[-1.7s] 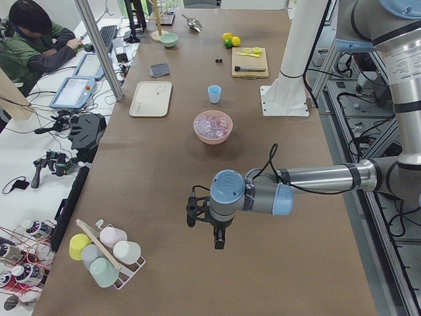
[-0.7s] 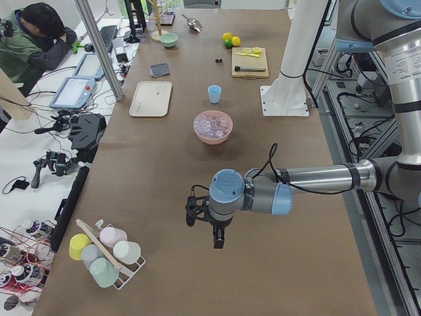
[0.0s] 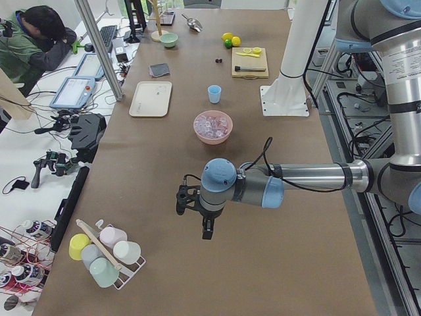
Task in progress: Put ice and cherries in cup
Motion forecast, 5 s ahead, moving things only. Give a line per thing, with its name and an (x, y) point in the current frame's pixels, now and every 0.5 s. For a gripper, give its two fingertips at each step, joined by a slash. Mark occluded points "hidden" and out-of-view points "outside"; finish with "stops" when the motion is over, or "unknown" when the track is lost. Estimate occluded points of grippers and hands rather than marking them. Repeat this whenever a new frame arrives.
robot's left gripper: (206, 234)/(208, 210) (188, 223)/(195, 200) (182, 209)/(192, 187) (174, 174)/(186, 156) (185, 143)/(194, 127) (193, 132)/(200, 118) (201, 122)/(205, 110) (210, 126)/(213, 115) (211, 125)/(213, 117) (210, 126)/(213, 118) (210, 127)/(212, 120)

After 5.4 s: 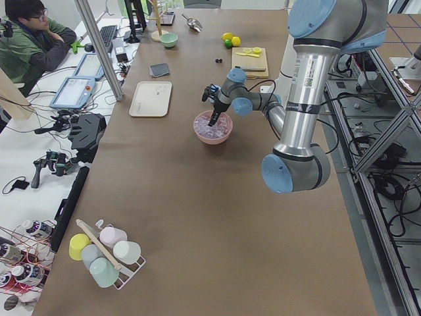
clear ice cube: (210, 126) (208, 126) (207, 126) (208, 123) (207, 113) (210, 102) (212, 92) hidden hidden hidden hidden
robot's left gripper: (209, 126)/(212, 120) (207, 126)/(209, 121) (207, 127)/(209, 122) (208, 123)/(209, 120) (207, 111)/(208, 108) (204, 96)/(205, 93) (207, 88)/(207, 85) (214, 87)/(214, 84) (213, 89)/(213, 86) (213, 90)/(213, 86) (215, 90)/(214, 79)

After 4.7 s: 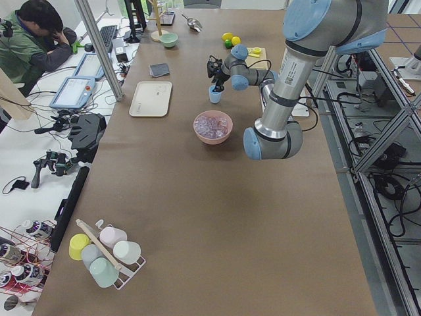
clear ice cube: (216, 134) (216, 134) (216, 134) (216, 134) (216, 134) (216, 134) (217, 134) (217, 134) (217, 127) (216, 115) (215, 103)
robot's left gripper: (214, 91)/(213, 84) (214, 92)/(214, 81) (211, 112)/(212, 100) (212, 127)/(214, 117) (212, 133)/(215, 124) (214, 134)/(218, 126) (216, 136)/(219, 128) (216, 137)/(219, 131) (217, 133)/(219, 130) (218, 122)/(219, 119) (214, 101)/(214, 97)

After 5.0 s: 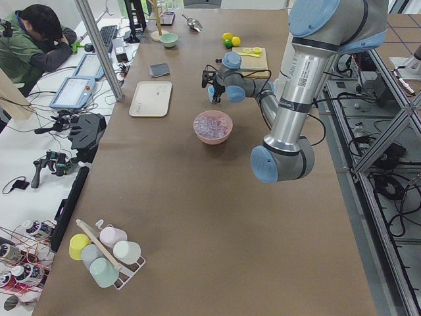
clear ice cube: (215, 103) (216, 99) (216, 95) (216, 92) hidden hidden hidden hidden hidden hidden hidden
robot's left gripper: (214, 102)/(215, 99) (212, 92)/(212, 88) (213, 91)/(213, 87) (216, 91)/(215, 87) (216, 93)/(216, 84) (217, 99)/(217, 86) (211, 117)/(212, 104) (204, 129)/(207, 116) (202, 133)/(205, 121) stops

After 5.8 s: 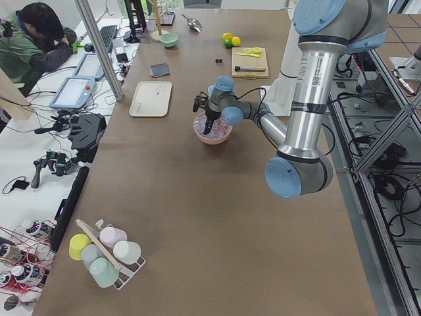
clear ice cube: (206, 134) (206, 132) (206, 131) (207, 126) (210, 116) (213, 106) (216, 95) hidden hidden hidden hidden
robot's left gripper: (205, 134)/(208, 125) (206, 132)/(208, 125) (206, 130)/(208, 123) (208, 124)/(210, 117) (208, 114)/(209, 106) (210, 101)/(210, 93) (216, 92)/(216, 84) (215, 92)/(215, 84) (215, 92)/(215, 84) (216, 93)/(216, 81) (216, 93)/(215, 80)

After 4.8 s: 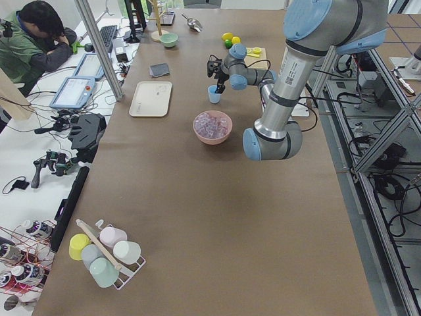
robot's left gripper: (216, 93)/(216, 80) (214, 95)/(214, 83) (205, 108)/(208, 97) (189, 143)/(199, 131) (185, 194)/(196, 176) (190, 229)/(201, 207) stops
robot's right gripper: (208, 4)/outside (206, 7)/(205, 2) (202, 19)/(202, 15) (201, 28)/(202, 23) (201, 36)/(202, 31) (205, 48)/(205, 42) (212, 53)/(212, 46) (218, 59)/(218, 52) (219, 60)/(219, 55) (219, 59)/(219, 59) (215, 64)/(215, 63)

